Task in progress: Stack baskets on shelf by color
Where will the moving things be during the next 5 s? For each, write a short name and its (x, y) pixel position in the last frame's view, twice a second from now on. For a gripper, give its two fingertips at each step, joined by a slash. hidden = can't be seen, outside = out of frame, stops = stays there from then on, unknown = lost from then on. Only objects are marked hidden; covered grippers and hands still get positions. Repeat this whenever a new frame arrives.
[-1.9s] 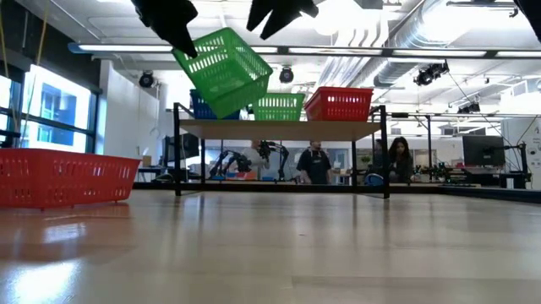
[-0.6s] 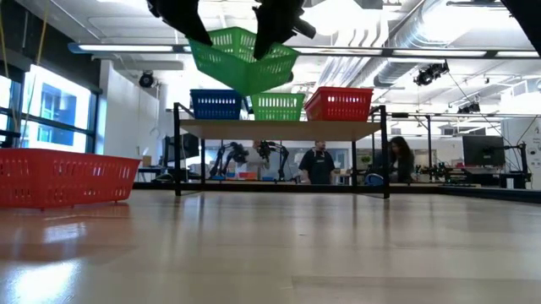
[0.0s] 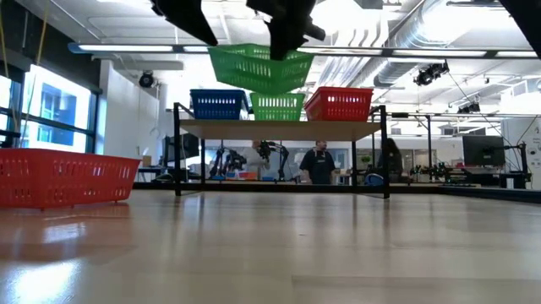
green plastic basket: (260, 68) (270, 65) (273, 66) (276, 67) (278, 76) (276, 86) (277, 87) (278, 87) (278, 92) (278, 99) (278, 103)
robot's left gripper: (212, 34)/(217, 37) (192, 15)/(196, 15) (162, 26)/(166, 24) (154, 35)/(157, 32) (154, 34)/(157, 31) (154, 34)/(157, 31) (154, 34)/(156, 32) (154, 35)/(156, 33) (153, 36)/(154, 34) (153, 36)/(155, 34) (151, 40)/(150, 36)
robot's right gripper: (274, 68)/(274, 68) (281, 67)/(281, 67) (271, 69)/(271, 69) (286, 80)/(286, 80) (294, 89)/(294, 89) (292, 99)/(292, 99) (293, 100)/(293, 100) (295, 101)/(295, 101) (291, 99)/(297, 101) (306, 74)/(312, 76) (312, 64)/(318, 67)

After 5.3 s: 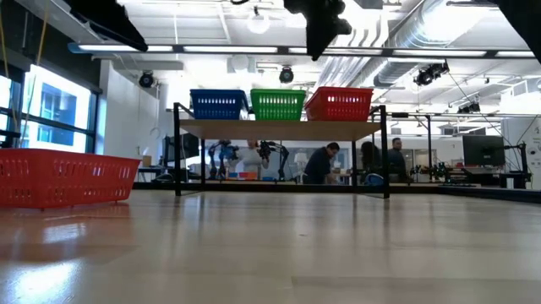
red plastic basket: (61, 178) (61, 178) (61, 178) (61, 178) (61, 178) (61, 178) (61, 178) (68, 176) (96, 166) (124, 140) (148, 111)
robot's left gripper: (147, 41)/(143, 35) (130, 63)/(133, 54) (90, 96)/(99, 93) (71, 113)/(80, 113) (47, 121)/(59, 122) (33, 147)/(47, 148) (33, 160)/(44, 161) (69, 154)/(70, 154) (101, 134)/(101, 134) (127, 104)/(127, 104) (149, 72)/(149, 72)
robot's right gripper: (311, 57)/(315, 60) (337, 96)/(338, 97) (344, 109)/(345, 108) (342, 107)/(344, 105) (350, 84)/(352, 82) (352, 85)/(353, 83) (352, 86)/(353, 84) (320, 83)/(324, 84) (305, 77)/(309, 80) (298, 74)/(303, 77) (274, 62)/(288, 71)

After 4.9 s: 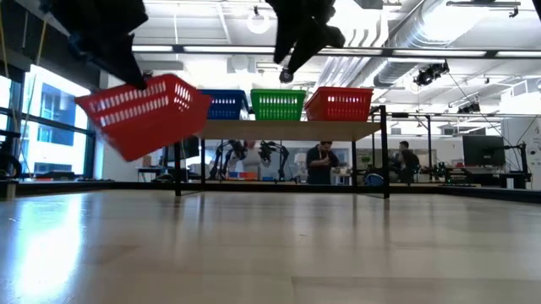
red plastic basket: (145, 116) (162, 93) (180, 70) (197, 50) (206, 41) (213, 42) (234, 49) (260, 53) (293, 33) (319, 32) (337, 47)
robot's left gripper: (144, 80)/(144, 80) (163, 52)/(163, 52) (175, 32)/(176, 32) (184, 16)/(184, 16) (192, 4)/(192, 4) (194, 3)/(196, 2) (193, 4)/(201, 1) (194, 4)/outside (193, 10)/(202, 7) (195, 16)/(202, 12) (194, 18)/(201, 14)
robot's right gripper: (279, 64)/(291, 72) (270, 46)/(286, 54) (245, 38)/(263, 48) (230, 31)/(255, 46) (233, 37)/(256, 50) (247, 42)/(249, 43) (251, 51)/(251, 51) (281, 48)/(281, 48) (310, 26)/(310, 26) (331, 39)/(331, 39) (349, 52)/(349, 52)

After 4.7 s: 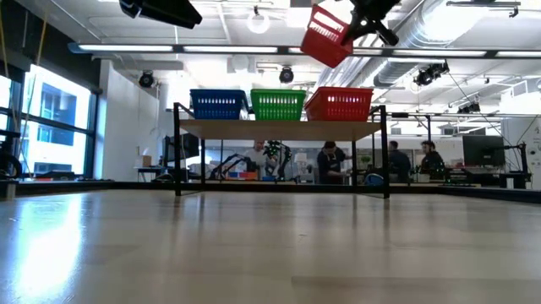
red plastic basket: (328, 37) (343, 54) (341, 72) (352, 59) (347, 68) (339, 80) (342, 83) (344, 83) (344, 84) (343, 90) (342, 96)
robot's left gripper: (195, 16)/(202, 12) (193, 20)/(200, 17) (192, 22)/(199, 19) (192, 22)/(199, 18) (192, 23)/(199, 18) (192, 23)/(199, 18) (190, 26)/(197, 22) stops
robot's right gripper: (340, 46)/(340, 46) (354, 61)/(354, 61) (352, 79)/(352, 79) (361, 65)/(361, 65) (356, 74)/(356, 74) (349, 85)/(349, 85) (353, 87)/(353, 87) (354, 88)/(354, 88) (353, 88)/(353, 88) (350, 87)/(356, 90) (356, 74)/(362, 77)

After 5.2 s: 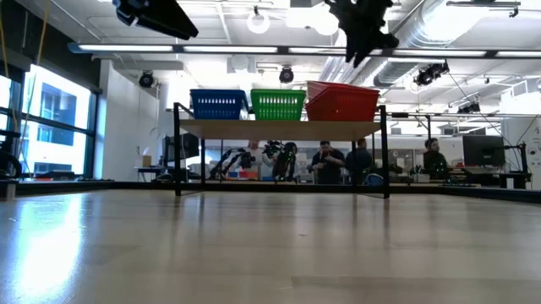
red plastic basket: (341, 99) (341, 99) (341, 99) (338, 99) (333, 99) (332, 97) (331, 90) (329, 81) (325, 71) (333, 73) (334, 85)
robot's left gripper: (191, 28)/(198, 26) (192, 34)/(200, 34) stops
robot's right gripper: (348, 64)/(353, 67) (329, 64)/(336, 67) (318, 78)/(325, 80) (317, 90)/(323, 91) (317, 90)/(317, 90) (317, 90)/(317, 90) (320, 82)/(320, 82) (323, 75)/(323, 75) (324, 59)/(324, 59) (333, 59)/(333, 59) (335, 73)/(335, 73)

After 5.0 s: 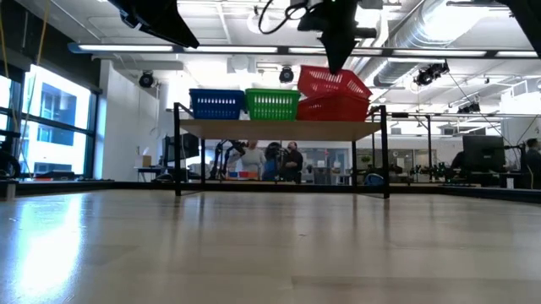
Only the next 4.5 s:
red plastic basket: (334, 86) (332, 94) (331, 98) (331, 101) (330, 102) (330, 102) (331, 102) (331, 102) (329, 100) (325, 99)
robot's right gripper: (334, 74)/(334, 74) (332, 85)/(332, 85) (331, 86)/(335, 86) (326, 73)/(331, 73) (336, 77)/(341, 76) (350, 89)/(354, 88) (361, 100)/(366, 99) (368, 108)/(372, 107) (359, 105)/(364, 105) (355, 97)/(360, 97)

